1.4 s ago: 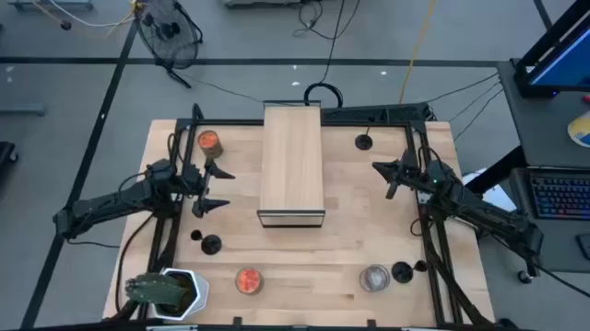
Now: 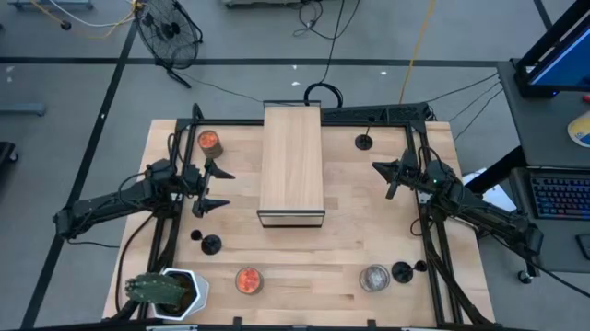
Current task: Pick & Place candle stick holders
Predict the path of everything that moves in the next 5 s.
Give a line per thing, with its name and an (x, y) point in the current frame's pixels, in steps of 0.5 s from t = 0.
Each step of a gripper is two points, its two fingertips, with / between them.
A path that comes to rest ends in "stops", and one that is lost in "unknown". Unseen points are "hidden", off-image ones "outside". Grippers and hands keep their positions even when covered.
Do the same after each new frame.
robot's left gripper: (235, 179)/(230, 203) (235, 179)/(230, 203) (235, 179)/(230, 203) (235, 179)/(230, 203) (235, 179)/(230, 203) (231, 161)/(231, 185) (220, 142)/(228, 162) stops
robot's right gripper: (372, 164)/(372, 164) (372, 164)/(372, 164) (372, 164)/(372, 164) (372, 164)/(372, 164) (373, 162)/(373, 162) (375, 158)/(375, 158) (380, 149)/(380, 149) (394, 136)/(394, 136) (385, 141)/(385, 141) (375, 136)/(380, 131) (365, 130)/(380, 122)

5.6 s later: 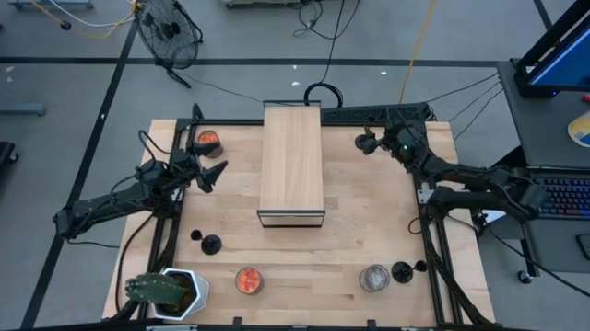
black candlestick holder: (366, 134) (366, 134) (366, 134) (367, 133) (367, 129) (366, 117) (359, 109) (343, 109) (321, 103) (311, 106) (305, 103)
robot's left gripper: (221, 143)/(228, 162) (221, 143)/(228, 162) (221, 143)/(228, 162) (221, 143)/(228, 162) (218, 140)/(222, 158) (205, 133)/(206, 153) (206, 134)/(206, 152) (206, 134)/(205, 152) (217, 141)/(218, 159) (223, 148)/(229, 166) (230, 146)/(237, 164)
robot's right gripper: (363, 125)/(378, 119) (358, 121)/(373, 114) (360, 120)/(371, 116) (362, 119)/(369, 116) (364, 112)/(370, 110) (373, 94)/(379, 92) (366, 91)/(371, 87) (345, 89)/(350, 84) (318, 84)/(323, 79) (307, 84)/(312, 79) (301, 84)/(307, 78)

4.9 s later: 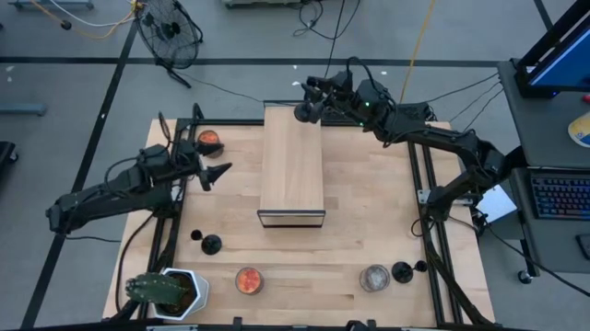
black candlestick holder: (306, 101) (300, 109) (291, 127) (289, 138) (289, 142) (288, 144) (288, 146) (287, 147) (287, 146) (285, 136) (280, 121)
robot's left gripper: (226, 145)/(233, 164) (254, 134)/(260, 154) (274, 121)/(282, 141) (281, 115)/(288, 135) (289, 119)/(297, 138) (290, 118)/(298, 137) (291, 124)/(298, 142) (295, 132)/(296, 137) (296, 135)/(296, 135) (291, 127)/(291, 127) (277, 102)/(278, 102)
robot's right gripper: (302, 84)/(307, 78) (297, 92)/(301, 86) (288, 109)/(291, 103) (284, 122)/(287, 115) (283, 126)/(285, 119) (282, 129)/(285, 122) (282, 130)/(284, 123) (282, 130)/(284, 123) (282, 130)/(284, 123) (281, 135)/(285, 122) (292, 129)/(298, 116)

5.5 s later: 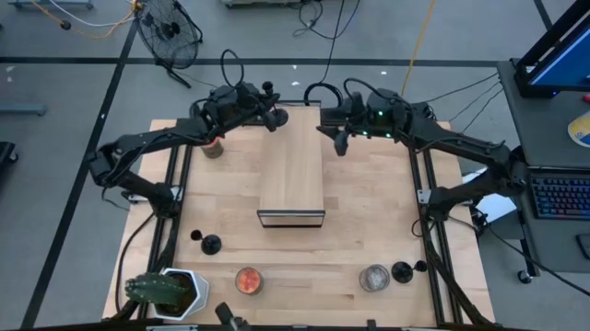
robot's left gripper: (278, 93)/(278, 93) (278, 92)/(279, 92) (279, 93)/(279, 93) (281, 95)/(281, 96) (280, 96)/(281, 96) (279, 95)/(282, 98) (276, 92)/(285, 100) (273, 94)/(285, 105) (263, 97)/(275, 109) (253, 133)/(263, 143) (246, 179)/(254, 187)
robot's right gripper: (318, 127)/(323, 114) (342, 135)/(348, 123) (349, 138)/(354, 125) stops

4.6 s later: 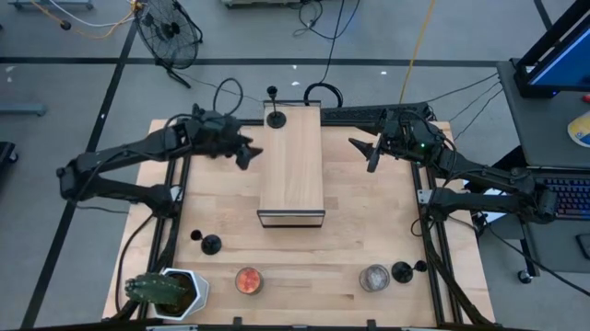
robot's left gripper: (254, 142)/(263, 152) (240, 190)/(250, 196) (210, 215)/(223, 218) (189, 215)/(204, 220) (186, 223)/(201, 232) (180, 225)/(196, 234) (181, 224)/(196, 235) (185, 224)/(197, 234) (196, 227)/(198, 228) (201, 232)/(201, 233) (199, 225)/(199, 226)

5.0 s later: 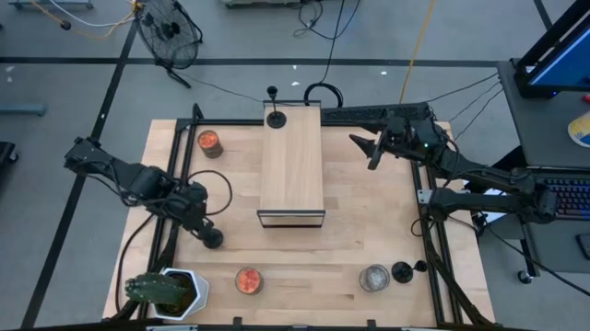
black candlestick holder: (206, 234) (220, 204) (237, 181) (261, 168) (280, 165) (293, 165) (297, 164) (298, 163) (298, 157) (298, 148) (299, 140)
robot's left gripper: (199, 225)/(200, 225) (202, 190)/(202, 190) (224, 174)/(225, 174) (245, 159)/(245, 160) (273, 153)/(273, 154) (284, 154)/(284, 155) (283, 154)/(283, 154) (282, 153)/(283, 153) (284, 150)/(287, 154) (273, 138)/(280, 146) (245, 118)/(253, 129)
robot's right gripper: (350, 133)/(354, 122) (338, 144)/(342, 130) (299, 151)/(301, 135) (277, 166)/(277, 148) (276, 168)/(275, 150) (277, 169)/(277, 153) (277, 163)/(278, 154) (278, 160)/(278, 159) (278, 159)/(278, 158) (278, 157)/(278, 156) (282, 124)/(283, 123)

